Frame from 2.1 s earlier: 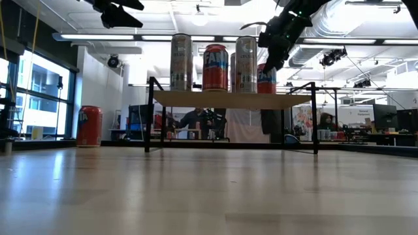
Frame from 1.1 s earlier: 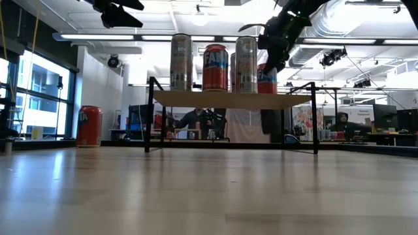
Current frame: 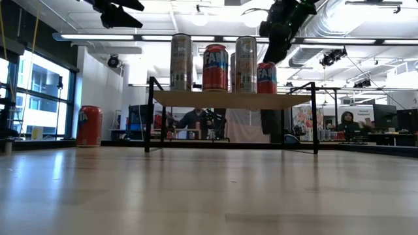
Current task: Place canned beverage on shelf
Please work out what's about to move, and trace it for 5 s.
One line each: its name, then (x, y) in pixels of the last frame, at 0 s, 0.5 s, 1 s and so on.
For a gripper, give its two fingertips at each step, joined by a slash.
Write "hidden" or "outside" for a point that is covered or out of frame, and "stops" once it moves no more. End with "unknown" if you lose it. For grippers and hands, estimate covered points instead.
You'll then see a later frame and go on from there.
robot's left gripper: (141, 26)/(143, 11) (141, 26)/(143, 11) (142, 26)/(143, 10) (138, 41)/(148, 31) (117, 59)/(130, 57) (101, 87)/(112, 90) (97, 101)/(111, 108) (83, 94)/(102, 104) (85, 99)/(109, 101) (76, 107)/(101, 109) (74, 116)/(100, 115)
robot's right gripper: (264, 62)/(266, 69) (266, 66)/(268, 71) (265, 64)/(267, 70) (269, 48)/(270, 54) (275, 15)/(273, 28) outside/(275, 13) outside/(276, 6) outside/(278, 3) outside/(282, 1) stops

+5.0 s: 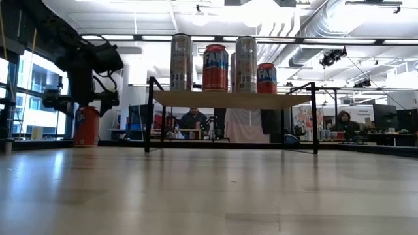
red Fanta can: (86, 126) (87, 126) (92, 122) (99, 117) (102, 95) (119, 58) (147, 57) (191, 92) (200, 114) stops
robot's left gripper: (74, 116)/(100, 115) (75, 122)/(98, 122) (86, 119)/(107, 121) (96, 109)/(113, 109) (110, 94)/(111, 85) (138, 63)/(124, 42) (168, 57)/(159, 37) (201, 96)/(214, 83) (203, 109)/(218, 99) (195, 83)/(202, 70) (140, 47)/(124, 21)
robot's right gripper: outside/(283, 0) outside/(283, 0) outside outside outside outside outside outside outside/(259, 17) (222, 3)/(244, 30) (182, 31)/(217, 52)

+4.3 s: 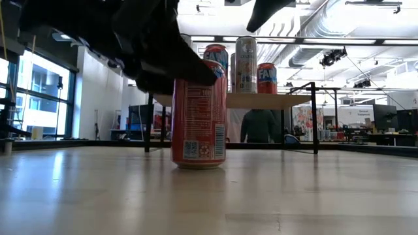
red Fanta can: (199, 114) (199, 114) (199, 114) (198, 111) (192, 98) (187, 84) (186, 74) (203, 81) (215, 89) (211, 97) (214, 100)
robot's left gripper: (204, 95)/(216, 82) (161, 61)/(154, 42) (126, 52)/(111, 35) (126, 73)/(114, 67) (124, 82)/(114, 77) (104, 70)/(73, 58) outside outside outside outside outside
robot's right gripper: (233, 5)/(251, 32) (193, 24)/(223, 45) (178, 51)/(218, 67) (186, 72)/(231, 86) (183, 96)/(230, 107) (194, 82)/(220, 95) (189, 30)/(164, 58) (239, 49)/(181, 63) (256, 64)/(191, 78) (261, 54)/(184, 77) (247, 39)/(188, 68)

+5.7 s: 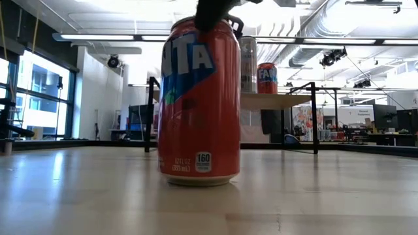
red Fanta can: (199, 102) (199, 100) (218, 66) (242, 23) (260, 21) (277, 19) (280, 37) (280, 53) (283, 56) (282, 59) (279, 63)
robot's left gripper: outside outside outside outside outside outside outside (155, 2)/outside (151, 1)/outside stops
robot's right gripper: (206, 35)/(201, 76) (207, 46)/(200, 83) (213, 55)/(199, 80) outside/(230, 16) outside outside/(276, 9) (285, 23)/(277, 34) (284, 42)/(278, 51) (284, 42)/(280, 51) (285, 44)/(282, 53) (280, 50)/(276, 59)

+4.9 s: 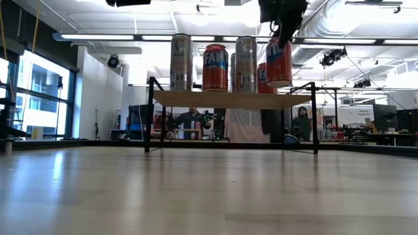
red Fanta can: (279, 63) (278, 66) (277, 69) (276, 71) (275, 72) (275, 72) (275, 72) (275, 72) (277, 72) (281, 72) (281, 72)
robot's right gripper: (280, 48)/(277, 57) (279, 55)/(276, 64) (277, 56)/(274, 64) (276, 59)/(274, 69) (278, 53)/(276, 63) (281, 47)/(280, 56) (286, 45)/(286, 51) (274, 45)/(278, 49) (279, 50)/(281, 54) (283, 52)/(284, 53) (274, 47)/(277, 47)

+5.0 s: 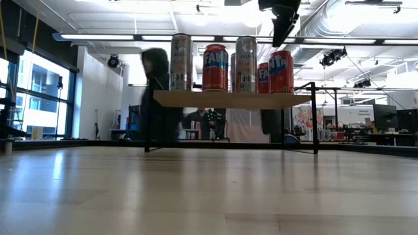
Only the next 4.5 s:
robot's right gripper: (274, 47)/(277, 47) (273, 53)/(276, 53) (275, 51)/(278, 49) (272, 54)/(276, 54) (273, 54)/(277, 54) (272, 57)/(275, 56) (270, 53)/(272, 53) (282, 39)/(281, 45) (292, 56)/(293, 58) (291, 58)/(293, 56)

